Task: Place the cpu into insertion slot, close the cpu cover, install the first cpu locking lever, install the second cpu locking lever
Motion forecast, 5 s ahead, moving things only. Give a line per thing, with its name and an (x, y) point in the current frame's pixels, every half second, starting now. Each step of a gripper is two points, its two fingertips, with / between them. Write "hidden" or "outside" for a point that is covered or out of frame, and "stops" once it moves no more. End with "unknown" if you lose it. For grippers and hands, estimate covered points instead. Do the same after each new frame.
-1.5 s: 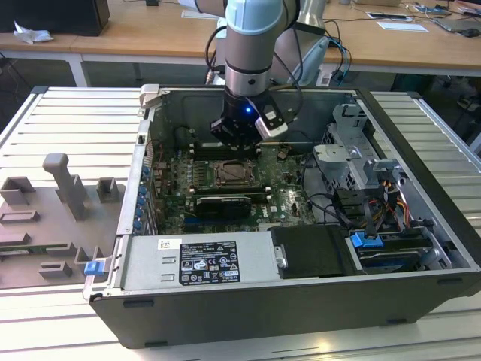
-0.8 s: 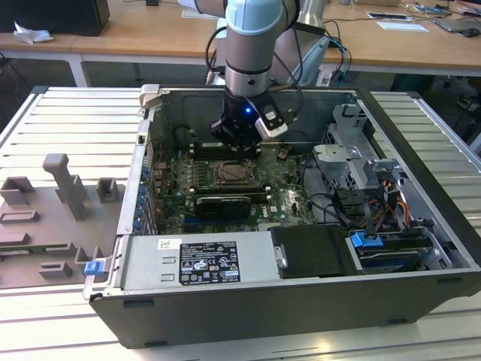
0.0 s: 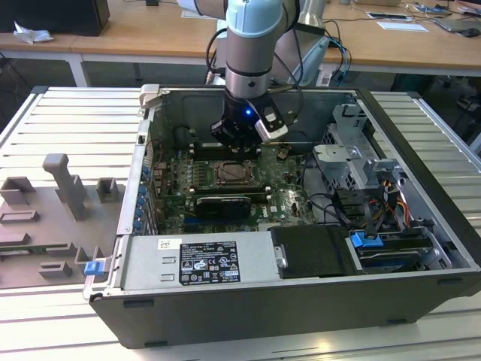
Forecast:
gripper: (241, 167)/(240, 167) (241, 164)/(241, 164) (241, 164)/(241, 164) (241, 165)/(241, 165) (242, 166)/(241, 166) (242, 168)/(242, 169) (242, 167)/(242, 167) (243, 159)/(243, 159) (244, 163)/(243, 163) (245, 173)/(245, 173) (247, 179)/(246, 179)

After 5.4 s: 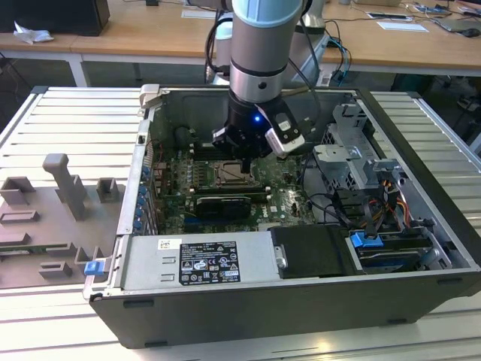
gripper: (247, 181)/(247, 181) (247, 184)/(247, 184) (246, 186)/(245, 186) (239, 186)/(238, 186) (234, 186)/(234, 186) (232, 188)/(231, 188) (230, 191)/(230, 191) (229, 191)/(228, 191) (225, 190)/(225, 190) (223, 192)/(223, 192) (220, 192)/(220, 192)

